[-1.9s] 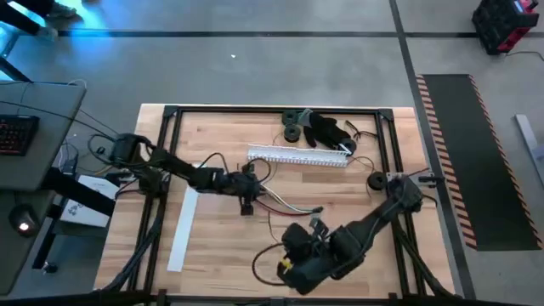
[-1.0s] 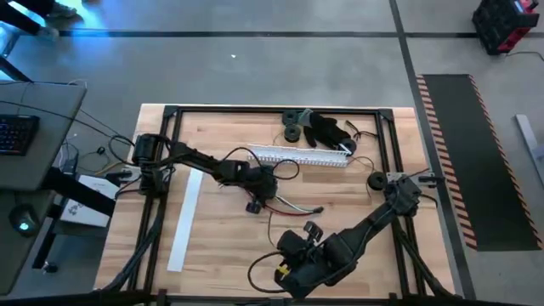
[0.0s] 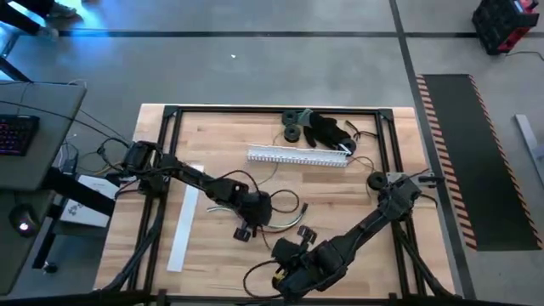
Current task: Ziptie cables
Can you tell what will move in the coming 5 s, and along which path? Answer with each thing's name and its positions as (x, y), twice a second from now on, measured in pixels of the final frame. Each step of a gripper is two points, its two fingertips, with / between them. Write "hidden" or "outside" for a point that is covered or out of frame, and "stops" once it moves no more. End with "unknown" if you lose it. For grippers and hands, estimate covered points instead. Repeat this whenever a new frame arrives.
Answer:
black zip tie: (264, 235) (262, 234) (265, 210) (262, 208) (260, 209) (260, 210) (261, 212) (262, 214) stops
left gripper: (258, 229)/(262, 225) (256, 233)/(259, 228) (255, 233)/(256, 226) (246, 244)/(246, 235) (251, 249)/(251, 239) (257, 250)/(257, 240) (259, 249)/(259, 242) (261, 248)/(261, 243) stops
right gripper: (271, 252)/(275, 250) (261, 256)/(264, 253) (259, 241)/(263, 240) (258, 238)/(262, 237) (257, 237)/(261, 236) (257, 237)/(262, 236) (258, 237)/(261, 233) (259, 237)/(261, 228) (259, 237)/(260, 224) (260, 220)/(263, 208) (261, 203)/(265, 192)

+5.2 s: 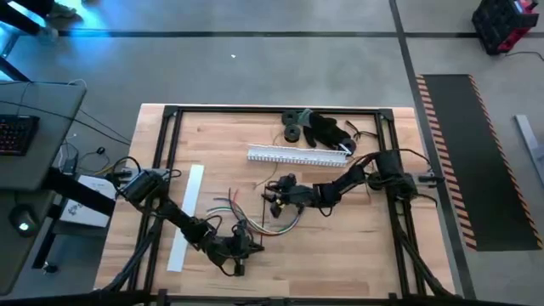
black zip tie: (263, 218) (263, 219) (263, 221) (264, 227) (265, 233) (266, 236) stops
right gripper: (262, 196)/(266, 186) (259, 195)/(262, 186) (256, 196)/(260, 188) (259, 204)/(261, 199) (261, 213)/(262, 209) (263, 218)/(264, 215) (264, 222)/(265, 219) (263, 225)/(263, 222) stops

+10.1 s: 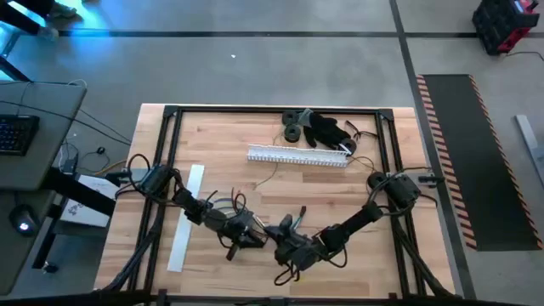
black zip tie: (266, 235) (266, 235) (267, 235) (267, 234) (270, 232) (270, 232) (270, 232) (271, 232) (273, 230) stops
left gripper: (264, 247)/(264, 243) (265, 245)/(265, 242) (266, 245)/(266, 241) (267, 244)/(267, 240) (268, 242)/(268, 239) (269, 242)/(269, 239) (269, 243)/(269, 239) (270, 242)/(270, 238) (275, 241)/(275, 238) (282, 240)/(281, 236) (284, 239)/(284, 235)
right gripper: (264, 230)/(264, 228) (264, 230)/(264, 228) (264, 230)/(264, 228) (264, 230)/(265, 228) (263, 235)/(265, 232) (263, 232)/(265, 229) (263, 234)/(266, 230) (264, 239)/(267, 234) (273, 242)/(278, 236) (282, 247)/(288, 237) (281, 243)/(287, 234)

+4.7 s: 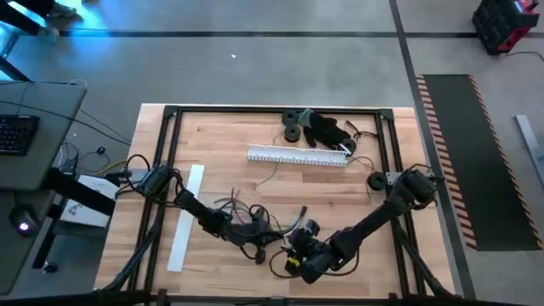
black zip tie: (275, 228) (274, 230) (274, 231) (270, 231) (275, 233) (277, 234) (278, 235) (277, 236) (277, 239) stops
left gripper: (284, 238)/(283, 235) (284, 239)/(284, 235) (283, 245)/(286, 235) (276, 252)/(277, 239) (277, 239)/(274, 225) (274, 245)/(272, 231) (273, 249)/(272, 236) (277, 244)/(276, 234) (276, 242)/(276, 237) stops
right gripper: (282, 247)/(290, 235) (279, 241)/(286, 233) (277, 235)/(282, 231) (275, 235)/(280, 231) (275, 236)/(280, 232) (275, 236)/(279, 232) (275, 237)/(279, 233) (275, 241)/(279, 238) (278, 246)/(283, 241) (287, 258)/(294, 250) (283, 269)/(286, 263)

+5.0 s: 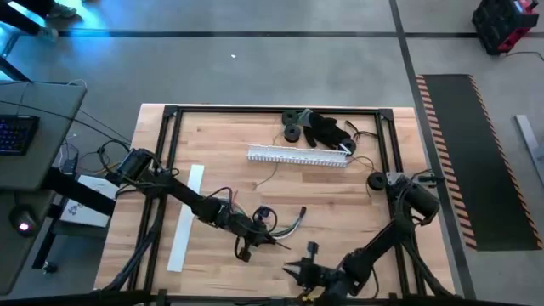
right gripper: (283, 269)/(286, 263) (285, 270)/(287, 266) (287, 271)/(289, 268) (288, 270)/(289, 268) (281, 259)/(283, 257) (274, 248)/(277, 245) (277, 251)/(279, 249) (298, 273)/(299, 271) (275, 270)/(281, 262) (274, 246)/(279, 241) (290, 260)/(293, 256)

